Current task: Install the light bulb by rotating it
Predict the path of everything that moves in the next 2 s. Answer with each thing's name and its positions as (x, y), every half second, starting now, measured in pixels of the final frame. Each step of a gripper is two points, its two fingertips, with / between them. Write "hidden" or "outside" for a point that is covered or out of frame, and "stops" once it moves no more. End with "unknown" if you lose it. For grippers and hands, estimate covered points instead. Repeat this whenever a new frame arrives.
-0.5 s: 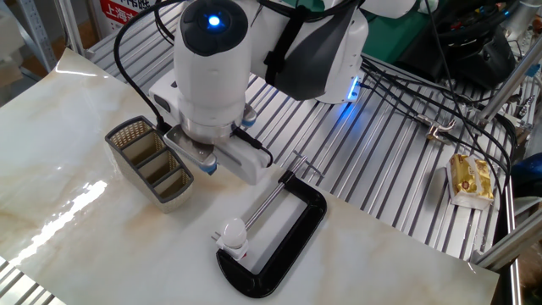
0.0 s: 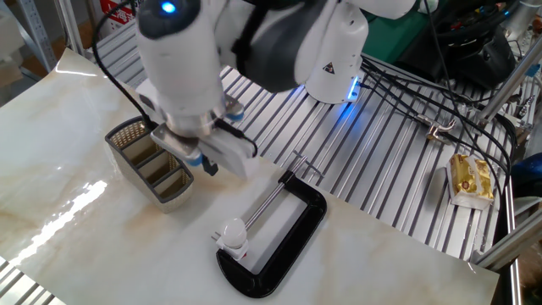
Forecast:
gripper: (211, 172)/(211, 172) (223, 163)/(223, 163) (226, 160)/(226, 160) stops

